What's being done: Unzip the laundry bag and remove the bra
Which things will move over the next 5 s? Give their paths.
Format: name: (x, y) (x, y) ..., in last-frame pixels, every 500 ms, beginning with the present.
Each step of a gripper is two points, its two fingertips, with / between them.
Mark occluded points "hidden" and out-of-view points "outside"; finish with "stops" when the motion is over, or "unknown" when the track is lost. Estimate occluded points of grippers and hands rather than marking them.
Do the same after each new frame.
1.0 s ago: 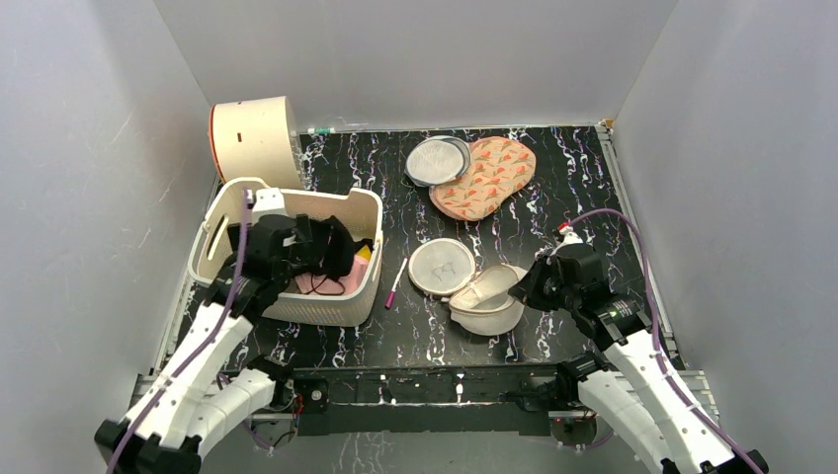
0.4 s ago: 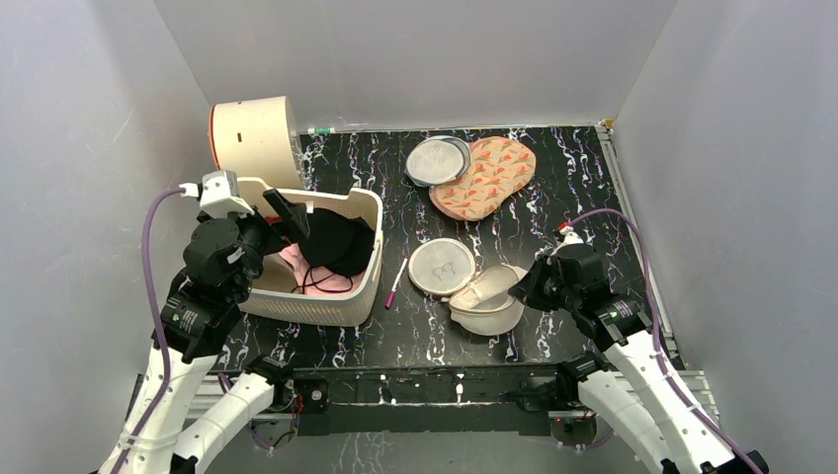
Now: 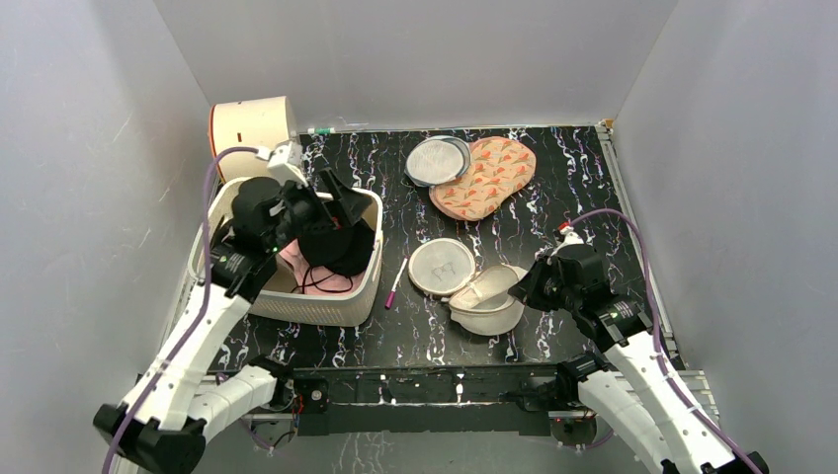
round white mesh laundry bag: (469, 285) (472, 286) (488, 287) (495, 288) (494, 289) (494, 289) (493, 290) (484, 278) (483, 275) (487, 289) (487, 303)
robot's left gripper: (341, 203)/(370, 198) (425, 249)/(453, 257) (424, 269)/(458, 280) (428, 281)/(451, 288) (429, 263)/(446, 268) (424, 262)/(444, 269) (439, 265)/(439, 265) (438, 231)/(438, 231) (452, 226)/(452, 226) (472, 256)/(472, 256) (486, 299)/(486, 299)
robot's right gripper: (511, 291)/(511, 291) (511, 290)/(511, 290) (537, 283)/(537, 283) (539, 284)/(539, 284) (535, 285)/(535, 285) (533, 285)/(533, 285) (530, 285)/(532, 286) (521, 283)/(533, 288) (518, 274)/(539, 282) (547, 250)/(579, 258) (577, 251)/(612, 262)

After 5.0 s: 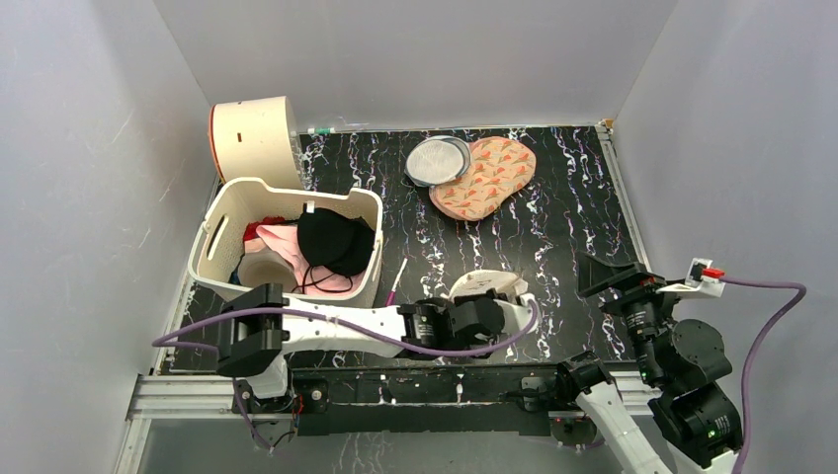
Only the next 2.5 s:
round white mesh laundry bag: (487, 304) (484, 299) (476, 292) (469, 289) stops
robot's left gripper: (486, 297)/(486, 297) (492, 327)/(492, 327) (485, 328)/(487, 334) (467, 290)/(488, 324) (409, 230)/(442, 246) (290, 157)/(331, 152)
robot's right gripper: (577, 251)/(612, 262) (573, 251)/(607, 262) (572, 251)/(607, 262) (570, 251)/(606, 262) (562, 248)/(598, 259) (541, 245)/(579, 250)

